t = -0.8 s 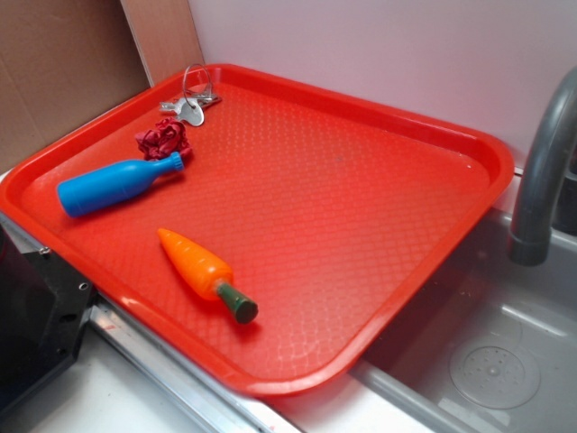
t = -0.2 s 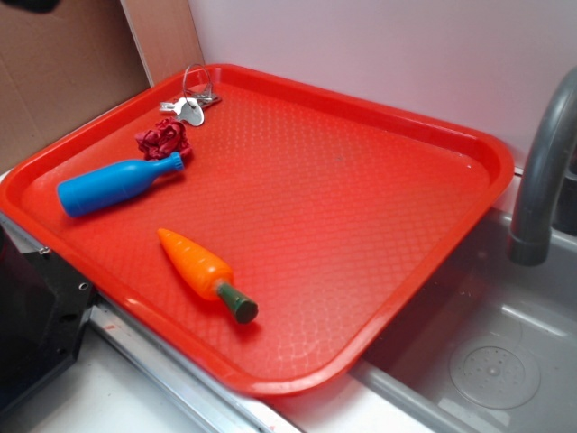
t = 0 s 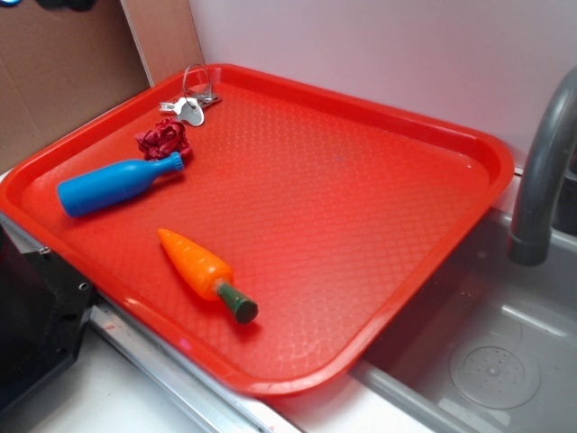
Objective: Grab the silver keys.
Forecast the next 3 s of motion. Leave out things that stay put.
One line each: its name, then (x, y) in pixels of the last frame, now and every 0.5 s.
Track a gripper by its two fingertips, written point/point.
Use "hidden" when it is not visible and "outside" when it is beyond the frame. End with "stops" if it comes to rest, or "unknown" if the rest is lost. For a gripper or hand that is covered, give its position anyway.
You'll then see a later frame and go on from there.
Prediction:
silver keys on a ring: (191, 102) (191, 102) (191, 102) (191, 102) (190, 103) (189, 99) (182, 77)
robot's right gripper: (20, 6)/(81, 8) (59, 51)/(126, 51) (105, 70)/(167, 69) (157, 84)/(212, 86) (177, 86)/(210, 86) (184, 82)/(199, 83) (171, 51)/(186, 52)

